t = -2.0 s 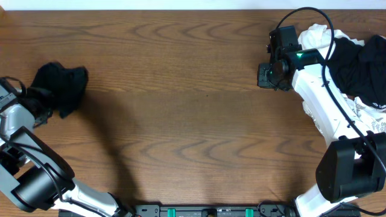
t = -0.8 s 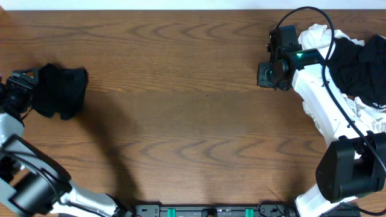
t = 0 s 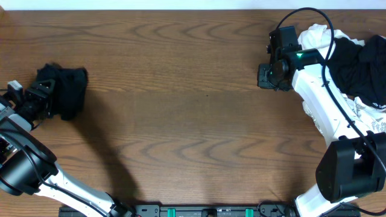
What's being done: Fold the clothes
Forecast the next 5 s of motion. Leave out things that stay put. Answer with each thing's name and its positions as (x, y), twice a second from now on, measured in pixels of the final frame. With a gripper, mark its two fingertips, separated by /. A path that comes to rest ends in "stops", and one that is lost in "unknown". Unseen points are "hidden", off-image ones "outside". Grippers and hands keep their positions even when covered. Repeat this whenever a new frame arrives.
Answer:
robot's left gripper: (52, 94)/(54, 81) (50, 73)/(54, 59) (74, 78)/(82, 63) (76, 80)/(83, 65) (71, 60)/(82, 45) (113, 79)/(139, 72) (117, 92)/(145, 89) (105, 93)/(137, 94) (103, 117)/(136, 118) stops
robot's right gripper: (265, 81)/(270, 81) (265, 81)/(270, 82) (265, 81)/(270, 82) (265, 81)/(270, 82) (255, 80)/(277, 82) (256, 68)/(285, 72) (263, 70)/(292, 76) (273, 87)/(305, 92) (278, 109)/(310, 115) (278, 110)/(309, 116) (289, 121)/(323, 127)

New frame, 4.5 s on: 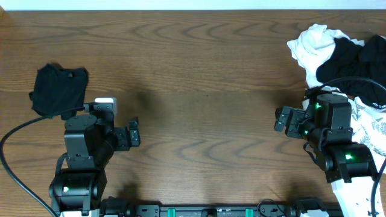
robot's left gripper: (104, 117)/(137, 118) (104, 118)/(137, 119) (104, 118)/(137, 119) (104, 118)/(137, 119) (104, 118)/(137, 119) (104, 118)/(137, 119) (103, 119)/(136, 120) (100, 138)/(135, 139) (104, 131)/(137, 131) (101, 116)/(135, 117) (105, 120)/(137, 123)
robot's right gripper: (278, 110)/(309, 116) (289, 121)/(323, 127) (291, 126)/(324, 129) (286, 117)/(318, 119) stops

